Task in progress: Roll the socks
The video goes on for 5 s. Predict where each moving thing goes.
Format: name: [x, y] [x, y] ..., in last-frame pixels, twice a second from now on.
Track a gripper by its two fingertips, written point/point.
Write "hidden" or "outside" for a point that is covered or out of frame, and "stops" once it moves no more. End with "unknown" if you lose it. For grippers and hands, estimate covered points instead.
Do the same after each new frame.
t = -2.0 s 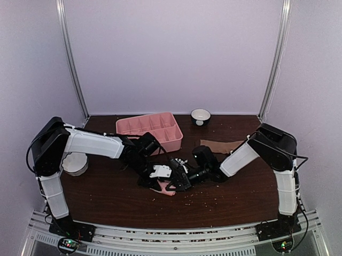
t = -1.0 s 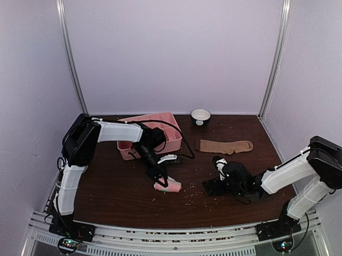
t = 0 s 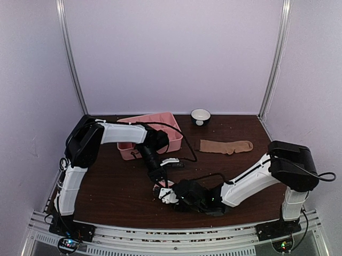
pink and teal sock: [165, 186] [160, 184] [156, 185] [155, 187] hidden [157, 169] [148, 159] [141, 158] stops
robot's left gripper: [166, 188]/[166, 191] [161, 182]/[159, 193] [150, 170]/[148, 188] [155, 179]/[148, 199] [158, 180]/[153, 193] [157, 181]/[156, 184] [146, 156]/[145, 158] [139, 160]/[137, 162] [138, 161]/[137, 163] [138, 158]/[136, 164] [134, 135]/[127, 164]
robot's right gripper: [168, 198]/[170, 188] [165, 189]/[167, 186] [161, 192]/[162, 189] [161, 192]/[162, 191] [162, 191]/[163, 190] [172, 194]/[178, 188] [180, 160]/[196, 152] [161, 149]/[171, 140] [139, 161]/[146, 154] [140, 160]/[141, 159] [141, 158]/[143, 158]

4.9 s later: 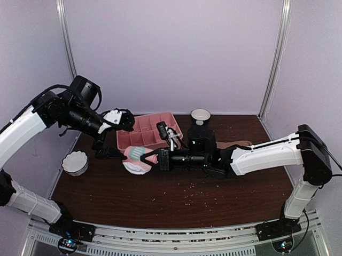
pink and teal sock: [139, 159] [134, 158] [136, 157] [136, 153] [136, 149] [132, 152] [128, 155] stops
robot's left gripper: [133, 131]/[127, 158] [136, 137]/[131, 164] [135, 144]/[132, 160] [133, 149]/[131, 157] [132, 140]/[130, 150] [129, 144]/[128, 147] [125, 154]/[123, 157] [127, 159]/[125, 161] stops
robot's right gripper: [142, 158]/[143, 158] [136, 156]/[138, 157] [134, 154]/[135, 156] [134, 154]/[136, 157] [134, 148]/[135, 151] [133, 150]/[133, 154] [148, 139]/[160, 139] [152, 149]/[162, 143] [132, 151]/[139, 147] [127, 163]/[138, 157] [123, 160]/[132, 155]

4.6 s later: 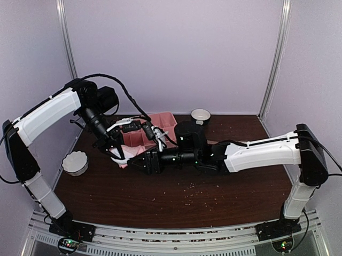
pink and teal sock: [128, 155] [127, 153] [127, 151] [127, 150] [128, 146] [127, 137] [122, 132] [121, 129] [122, 122] [116, 117] [119, 123]
robot's left gripper: [126, 159]/[125, 161] [127, 158]/[125, 160] [125, 155]/[124, 157] [124, 154]/[123, 156] [123, 130]/[114, 144] [109, 121]/[103, 135] [116, 127]/[104, 138] [118, 126]/[114, 129] [120, 123]/[121, 124] [114, 114]/[116, 115] [117, 121]/[119, 122]
robot's right gripper: [128, 163]/[136, 158] [124, 157]/[132, 153] [126, 152]/[128, 151] [127, 151]/[128, 150] [131, 151]/[133, 149] [129, 139]/[131, 137] [122, 132]/[124, 130] [121, 131]/[123, 129] [130, 136]/[143, 131] [183, 140]/[198, 143] [186, 140]/[204, 142]

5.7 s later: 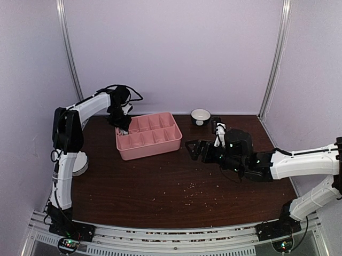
brown sock: hidden hidden [224, 147] [224, 147] [225, 147] [226, 147] [228, 147] [224, 153] [204, 167] [192, 176] [191, 177]
robot's left gripper: [118, 127]/[127, 130] [112, 120]/[126, 128] [102, 126]/[115, 135] [101, 137]/[113, 146] [96, 135]/[108, 146] [92, 137]/[103, 148] [88, 137]/[100, 148] [87, 137]/[98, 149] [88, 147]/[97, 159] [113, 156]/[114, 172] [149, 177]/[142, 193]
robot's right gripper: [186, 144]/[204, 145] [186, 136]/[206, 137] [192, 146]/[205, 144] [194, 140]/[206, 140] [192, 147]/[202, 147] [201, 145]/[210, 146] [199, 146]/[203, 146] [201, 156]/[201, 156] [174, 196]/[174, 196] [179, 180]/[190, 175] [198, 167]/[201, 166]

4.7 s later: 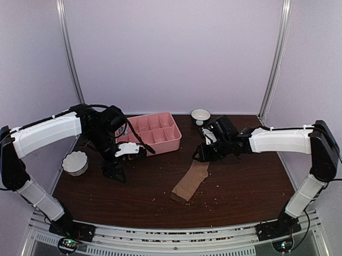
brown sock: [192, 178] [190, 177] [188, 176] [186, 175] [186, 175] [186, 175] [186, 175] [186, 175] [186, 175] [186, 175] [184, 177]
robot's left gripper: [128, 166]/[125, 182] [162, 183]/[154, 199] [172, 192]/[166, 204] [172, 203]/[168, 211] [171, 203]/[168, 210] [172, 202]/[170, 208] [173, 203]/[171, 208] [176, 199]/[172, 207] [176, 200]/[175, 204] [173, 199]/[173, 199] [171, 203]/[171, 203]
robot's right gripper: [193, 158]/[198, 158] [193, 165]/[196, 165] [179, 165]/[190, 164] [195, 151]/[214, 149] [207, 160]/[225, 159] [199, 180]/[217, 172] [202, 186]/[218, 178] [213, 174]/[232, 171] [213, 184]/[225, 178] [197, 213]/[204, 199] [185, 216]/[188, 204]

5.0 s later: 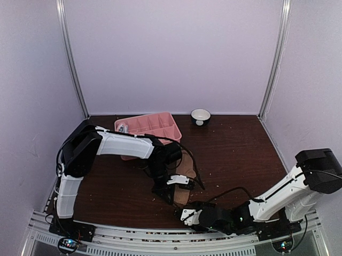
robot's left gripper: [172, 203]/[172, 203] [170, 205]/[170, 205] [171, 203]/[168, 208] [165, 197]/[162, 205] [171, 198]/[169, 205] [171, 194]/[169, 202] [168, 198]/[168, 199] [173, 202]/[173, 202] [170, 198]/[170, 198] [168, 201]/[168, 201] [168, 202]/[168, 202]
robot's right gripper: [185, 217]/[188, 204] [181, 212]/[182, 203] [180, 207]/[180, 207] [182, 209]/[182, 208] [181, 206]/[181, 205] [178, 206]/[178, 205] [178, 206]/[178, 206] [182, 205]/[184, 203] [194, 211]/[198, 206] [202, 197]/[219, 186] [188, 209]/[195, 198]

